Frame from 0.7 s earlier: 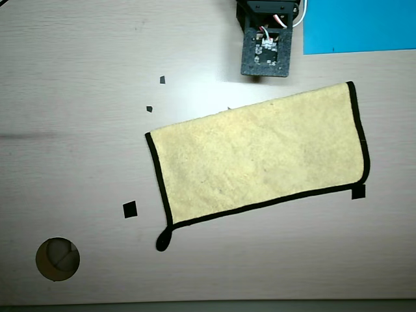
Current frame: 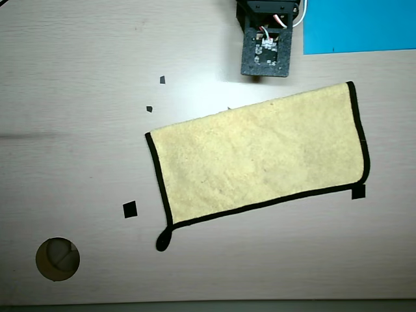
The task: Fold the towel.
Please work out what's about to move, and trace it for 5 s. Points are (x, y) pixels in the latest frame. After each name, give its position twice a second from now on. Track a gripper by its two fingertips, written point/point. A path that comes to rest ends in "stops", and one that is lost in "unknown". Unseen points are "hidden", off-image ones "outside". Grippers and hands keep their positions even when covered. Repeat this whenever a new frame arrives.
gripper: (253, 37)/(253, 37) (253, 37)/(253, 37) (253, 37)/(253, 37) (253, 37)/(253, 37) (253, 37)/(253, 37) (229, 67)/(231, 69) (184, 112)/(183, 122) (178, 124)/(174, 139) (169, 136)/(165, 152) (171, 140)/(168, 154) (175, 144)/(175, 150)

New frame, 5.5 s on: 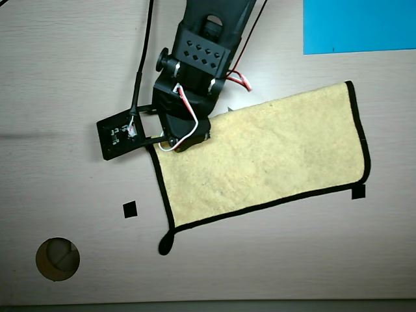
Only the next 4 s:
yellow towel with black trim: (260, 157) (258, 157) (261, 157) (274, 155) (287, 156) (294, 150) (298, 146) (298, 142) (296, 140)
gripper: (172, 147)/(172, 148) (162, 166)/(162, 166) (208, 162)/(209, 163) (241, 154)/(242, 154) (286, 142)/(286, 142) (315, 132)/(315, 132) (310, 104)/(311, 104) (321, 96)/(335, 98) (327, 91)/(351, 95)

